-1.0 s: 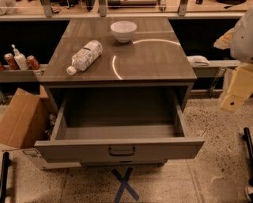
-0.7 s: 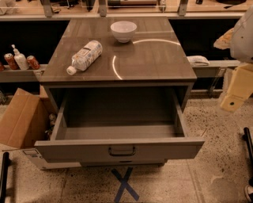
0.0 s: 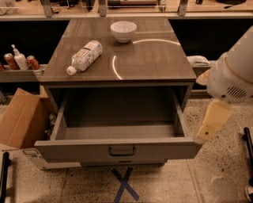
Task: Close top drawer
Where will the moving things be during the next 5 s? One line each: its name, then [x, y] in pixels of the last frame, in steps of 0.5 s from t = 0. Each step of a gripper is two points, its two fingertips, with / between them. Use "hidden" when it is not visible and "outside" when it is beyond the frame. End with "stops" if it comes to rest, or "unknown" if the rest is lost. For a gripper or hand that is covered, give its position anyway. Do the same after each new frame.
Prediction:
grey drawer with black handle: [120, 125] [120, 125] [120, 125] [120, 125] [120, 125] [120, 125] [120, 125] [120, 122] [120, 121] [120, 115] [120, 110]
robot gripper with yellow fingers: [198, 142]/[196, 81] [184, 156]/[184, 121] [176, 162]/[178, 142] [172, 166]/[176, 153] [170, 167]/[173, 156] [167, 165]/[170, 154] [163, 160]/[166, 151] [161, 155]/[164, 146] [161, 151]/[163, 143] [160, 141]/[163, 134] [158, 130]/[161, 123]

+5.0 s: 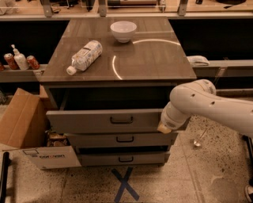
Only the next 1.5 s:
robot gripper with yellow fingers: [158, 130]/[161, 123] [156, 123]/[159, 116] [157, 119]/[160, 113] [158, 118]/[161, 112]

